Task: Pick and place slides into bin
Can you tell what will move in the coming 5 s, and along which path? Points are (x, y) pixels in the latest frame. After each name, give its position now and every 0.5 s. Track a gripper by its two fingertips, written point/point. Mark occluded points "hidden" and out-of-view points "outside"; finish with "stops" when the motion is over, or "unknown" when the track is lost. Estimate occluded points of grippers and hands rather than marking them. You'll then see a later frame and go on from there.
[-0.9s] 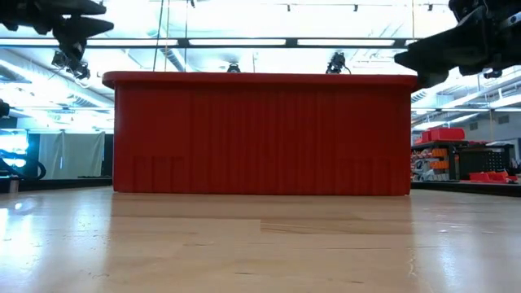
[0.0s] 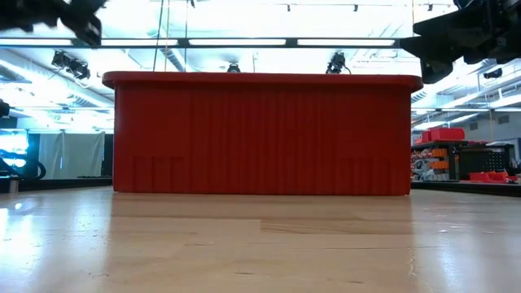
robot's left gripper: outside (114, 22)/(95, 8) (117, 27)/(99, 16) (112, 23)/(92, 13) outside (70, 19)/(33, 4) stops
robot's right gripper: (414, 27)/(400, 42) (414, 27)/(400, 42) (414, 27)/(400, 42) (421, 4)/(406, 21) outside/(410, 13) (428, 10)/(413, 27) (435, 51)/(420, 64) stops

